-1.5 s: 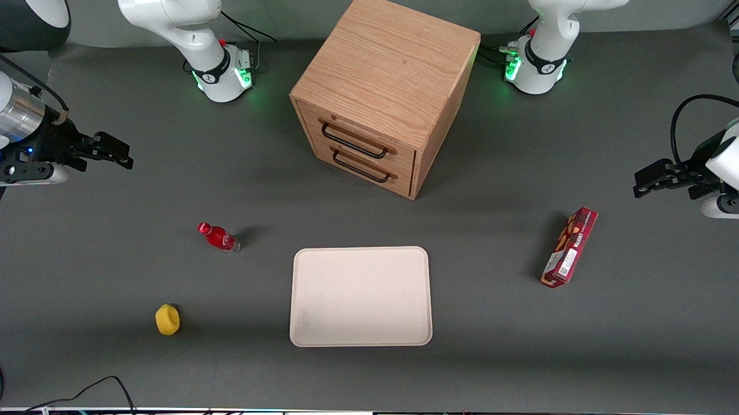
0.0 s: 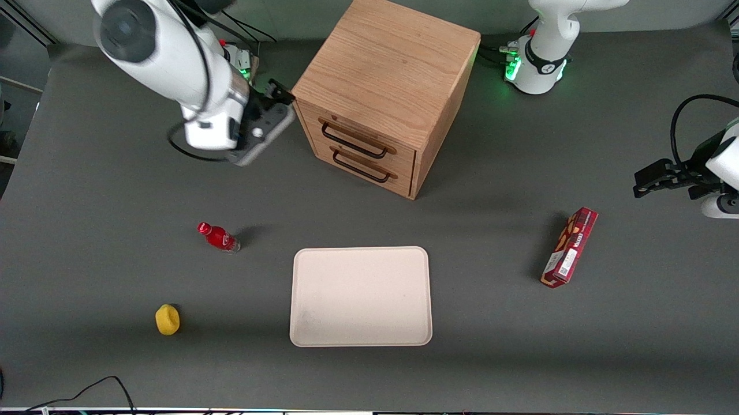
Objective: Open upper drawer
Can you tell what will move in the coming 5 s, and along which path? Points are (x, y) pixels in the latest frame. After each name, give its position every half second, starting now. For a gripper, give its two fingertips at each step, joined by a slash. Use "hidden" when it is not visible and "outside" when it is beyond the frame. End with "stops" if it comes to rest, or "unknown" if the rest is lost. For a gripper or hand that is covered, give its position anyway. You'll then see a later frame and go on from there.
wooden upper drawer with black handle: (378, 99) (378, 99) (378, 99) (378, 99) (372, 109) (363, 126) (355, 139) (348, 152) (339, 168) (334, 178) (334, 178)
gripper: (257, 144)/(289, 115) (318, 170)/(337, 137) (334, 171)/(351, 139) (340, 172)/(356, 141) (338, 181)/(355, 151) (323, 211)/(341, 181) (318, 224)/(337, 195) (303, 243)/(321, 212) (292, 257)/(310, 225) (277, 274)/(297, 238) (212, 218)/(251, 185)

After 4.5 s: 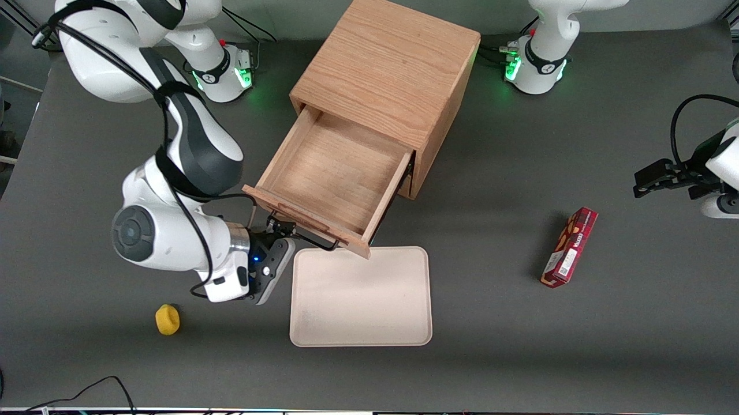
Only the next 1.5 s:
gripper: (277, 273)/(297, 238) (216, 221)/(254, 188) (100, 150)/(145, 137) (114, 135)/(155, 132)

